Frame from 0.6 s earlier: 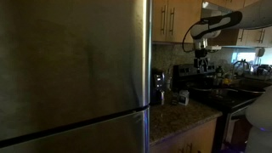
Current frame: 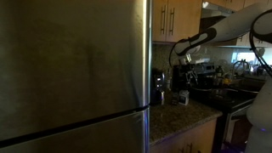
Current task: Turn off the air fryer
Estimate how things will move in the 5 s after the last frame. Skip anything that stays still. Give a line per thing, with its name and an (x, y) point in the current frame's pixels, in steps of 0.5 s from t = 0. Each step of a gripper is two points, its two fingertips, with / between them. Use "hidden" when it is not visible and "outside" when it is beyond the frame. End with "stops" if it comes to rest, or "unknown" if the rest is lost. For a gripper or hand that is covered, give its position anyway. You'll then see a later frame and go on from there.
gripper: (196, 84)/(191, 86) (178, 90)/(172, 92) (174, 87)/(168, 89) (161, 84)/(155, 87) (161, 84)/(155, 86) (162, 85)/(156, 87) (161, 86)/(155, 88) (161, 88)/(155, 90) (158, 87)/(152, 89) (157, 86)/(151, 88) (154, 84)/(148, 86)

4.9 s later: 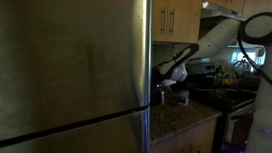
gripper: (154, 84)/(148, 86) (165, 86)/(158, 88) (165, 87)/(158, 89) (159, 85)/(152, 86) (159, 84)/(152, 85) (159, 84)/(152, 85) (159, 86)/(152, 87) (159, 87)/(152, 88) (156, 86)/(149, 87) (163, 92)/(155, 93) (171, 85)/(165, 85)

